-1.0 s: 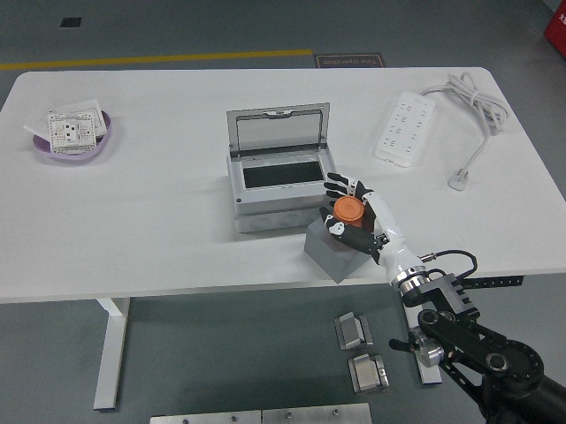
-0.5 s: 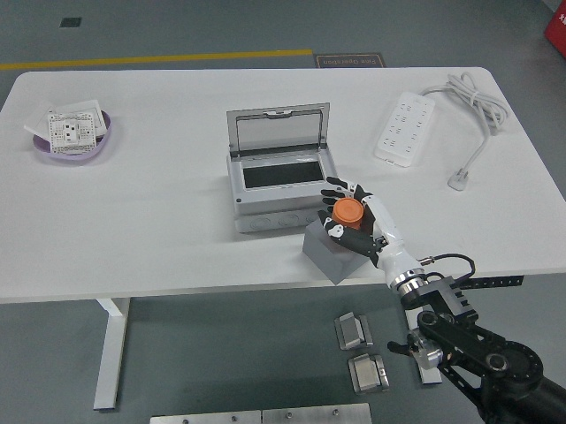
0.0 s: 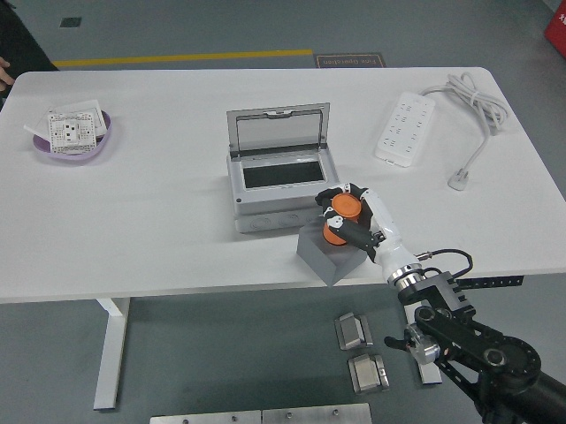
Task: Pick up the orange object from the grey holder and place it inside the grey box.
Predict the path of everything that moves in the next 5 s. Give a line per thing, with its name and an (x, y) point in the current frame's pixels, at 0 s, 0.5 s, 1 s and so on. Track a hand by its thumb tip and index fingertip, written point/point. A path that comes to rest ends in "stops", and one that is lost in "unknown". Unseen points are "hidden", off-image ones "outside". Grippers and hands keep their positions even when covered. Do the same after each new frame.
orange cylinder: (341, 220) (339, 183) (303, 156) (286, 156) (288, 161) (285, 170) hidden hidden hidden hidden hidden
white and black robot hand: (325, 208)/(318, 197) (320, 178)/(314, 162) (278, 163)/(270, 149) (264, 168)/(254, 157) (268, 173)/(256, 157) (264, 184)/(250, 151) (271, 183)/(256, 144) (262, 140)/(252, 101) (266, 119)/(266, 82) (275, 140)/(268, 105) (271, 154)/(262, 119)
human hand on the left: (10, 64)/(14, 82) (121, 21)/(126, 43) (187, 42)/(192, 57) (264, 95)/(266, 116) (268, 107)/(271, 126) (264, 106)/(266, 125) stops
human hand on the right: outside outside (245, 43)/(247, 47) (279, 111)/(294, 125) (281, 107)/(289, 129) (282, 100)/(290, 131) (282, 99)/(290, 133) (283, 99)/(289, 136) stops

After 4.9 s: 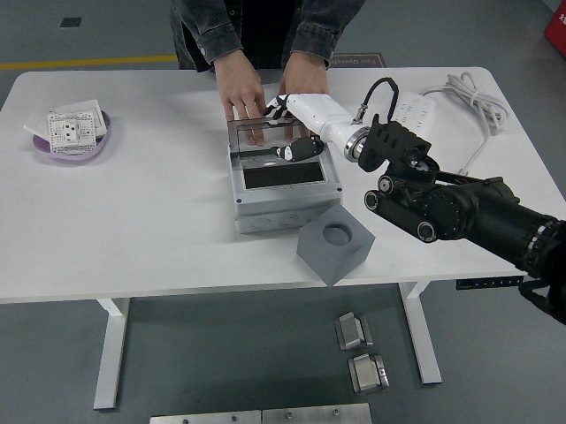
transparent hinged lid of grey box: (279, 135) (279, 147) (281, 155) (282, 167) stops
white and black robot hand: (271, 149)/(263, 114) (272, 174)/(260, 138) (272, 182)/(262, 144) (285, 186)/(278, 145) (328, 175)/(334, 131) (362, 168)/(376, 129) (371, 165)/(385, 130) (393, 146)/(403, 121) (411, 131)/(418, 113) (415, 127)/(422, 113) (413, 126)/(419, 113)
human hand on the left: (264, 105)/(265, 123) (264, 113)/(263, 125) (260, 113)/(258, 134) (245, 87)/(246, 105) (72, 32)/(68, 41) outside outside outside outside outside outside
human hand on the right: (280, 99)/(288, 140) (279, 99)/(287, 134) (279, 100)/(287, 133) (279, 99)/(287, 136) (175, 75)/(186, 87) outside outside outside outside outside outside

